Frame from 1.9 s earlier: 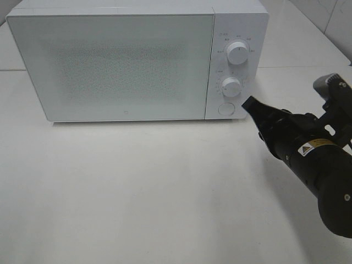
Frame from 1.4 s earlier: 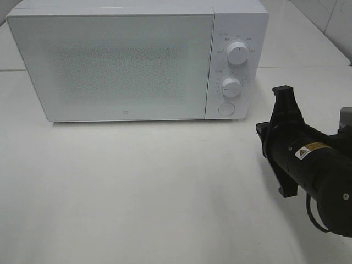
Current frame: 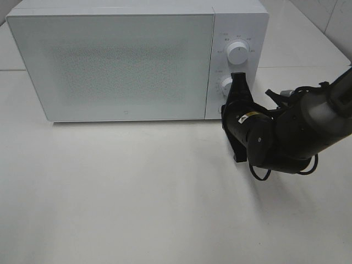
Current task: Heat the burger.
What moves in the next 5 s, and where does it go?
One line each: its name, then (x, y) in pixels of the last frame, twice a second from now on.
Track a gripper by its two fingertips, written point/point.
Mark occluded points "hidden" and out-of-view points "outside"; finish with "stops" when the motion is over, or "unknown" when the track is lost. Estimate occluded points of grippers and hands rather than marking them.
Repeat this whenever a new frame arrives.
white microwave door: (118, 68) (118, 68) (117, 69) (110, 80) (82, 112) (63, 128) (58, 130) stops
right gripper: (224, 107)/(224, 112) (223, 107)/(224, 112) (222, 107)/(222, 112) (221, 106)/(222, 111) (221, 106)/(221, 111) (221, 103)/(221, 109) (216, 99)/(218, 105) (203, 103)/(206, 107) (209, 129)/(214, 133) (224, 147)/(229, 155) (234, 136)/(240, 146)

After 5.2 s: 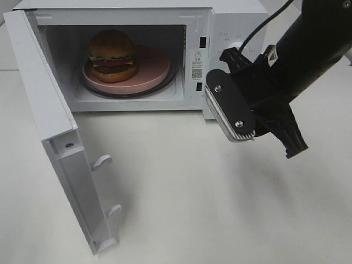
pink plate: (127, 70) (127, 70) (127, 70) (127, 70) (127, 70) (127, 70) (127, 70) (127, 70) (130, 75) (134, 80) (137, 85)
burger: (112, 56) (112, 56) (112, 56) (112, 56) (112, 56) (112, 56) (112, 56) (113, 56) (114, 62) (116, 69) (117, 74)
right gripper: (235, 127)/(243, 136) (210, 125)/(225, 129) (184, 116)/(194, 122) (158, 107)/(163, 114) (142, 104)/(146, 112) (132, 104)/(135, 113) (136, 99)/(139, 109) (132, 94)/(134, 102) (136, 99)/(138, 106) (141, 105)/(143, 113) (151, 112)/(153, 120)

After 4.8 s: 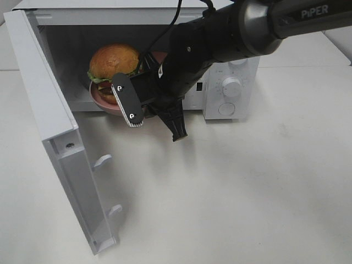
pink plate: (136, 84) (139, 87) (158, 99) (185, 113) (212, 126) (260, 129) (320, 115) (351, 121) (351, 154) (351, 170) (351, 181)
burger: (117, 74) (119, 75) (136, 85) (162, 97) (189, 109) (236, 106) (304, 91) (351, 95) hidden hidden hidden
right gripper: (145, 109)/(147, 117) (163, 118)/(166, 126) (184, 131)/(187, 140) (207, 148)/(211, 159) (233, 168)/(238, 178) (279, 171)/(285, 184) (337, 154)/(341, 166) outside (351, 190)/(351, 199) (345, 201)/(346, 210) (340, 211)/(339, 221)

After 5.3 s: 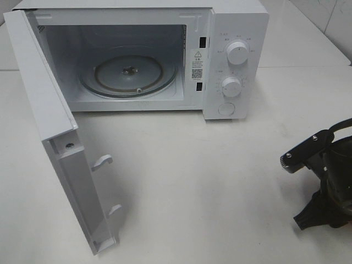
right gripper: (337, 217)/(335, 226) (338, 209)/(333, 224) (344, 197)/(336, 218) (342, 172)/(351, 190) outside outside outside outside outside outside outside

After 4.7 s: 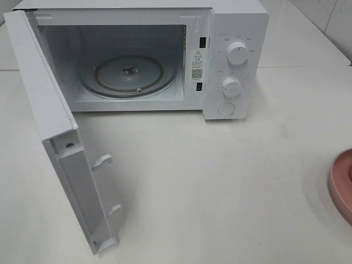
white microwave door: (58, 130) (58, 130) (58, 130) (58, 130) (58, 130) (58, 130) (89, 113) (110, 91) (114, 78) (117, 70) (118, 68)
left gripper: outside outside outside outside outside (10, 91)/(12, 127) (59, 97)/(62, 130) (102, 70)/(118, 98) (133, 53)/(154, 74) (157, 44)/(183, 59) (170, 49)/(194, 66)

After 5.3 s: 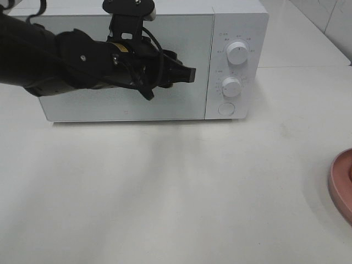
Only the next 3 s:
left gripper: (174, 57)/(194, 75) (165, 128)/(191, 136) (69, 143)/(120, 158) outside outside outside outside

